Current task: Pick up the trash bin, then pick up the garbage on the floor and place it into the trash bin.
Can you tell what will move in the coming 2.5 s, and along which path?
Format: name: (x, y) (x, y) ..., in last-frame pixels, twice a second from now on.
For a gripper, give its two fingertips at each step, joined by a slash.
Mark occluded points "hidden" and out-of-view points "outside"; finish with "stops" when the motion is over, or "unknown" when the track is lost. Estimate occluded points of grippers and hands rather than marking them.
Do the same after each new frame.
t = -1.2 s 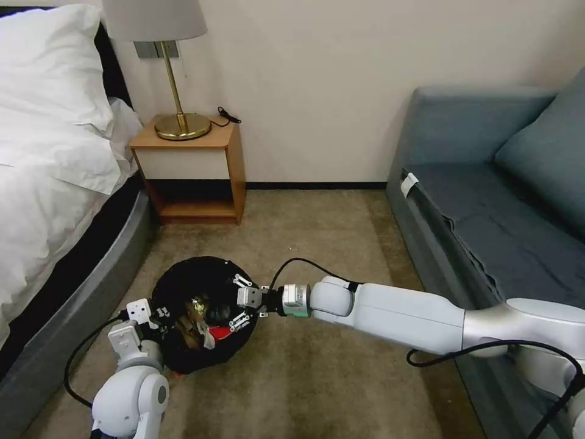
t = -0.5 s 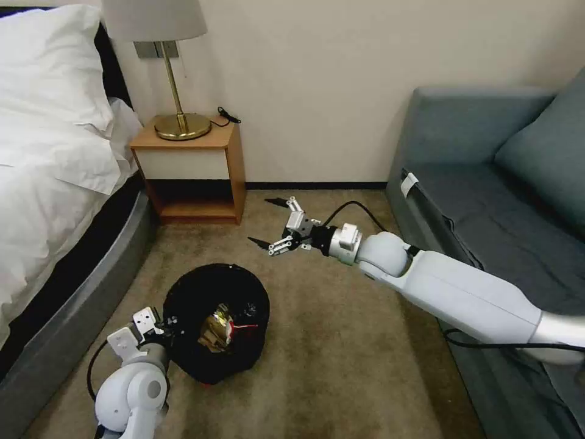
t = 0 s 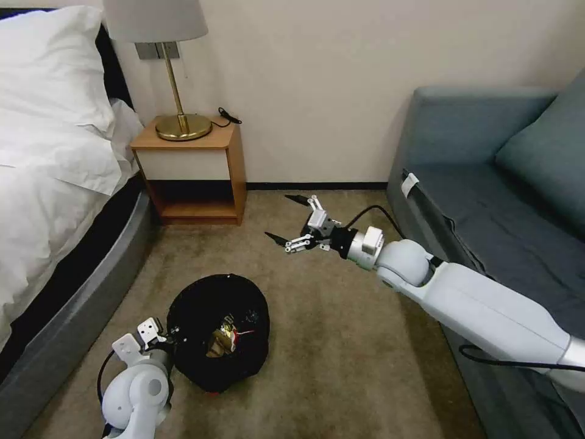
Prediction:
left gripper: (186, 334)/(190, 338) (166, 306)/(186, 303) (161, 289)/(192, 288) (167, 279)/(205, 285) (172, 272)/(217, 285) (175, 275)/(221, 290)
right gripper: (284, 195)/(264, 232) (316, 193)/(292, 226) (359, 206)/(326, 227) (410, 230)/(364, 233) (448, 251)/(392, 240) (432, 257)/(380, 249)

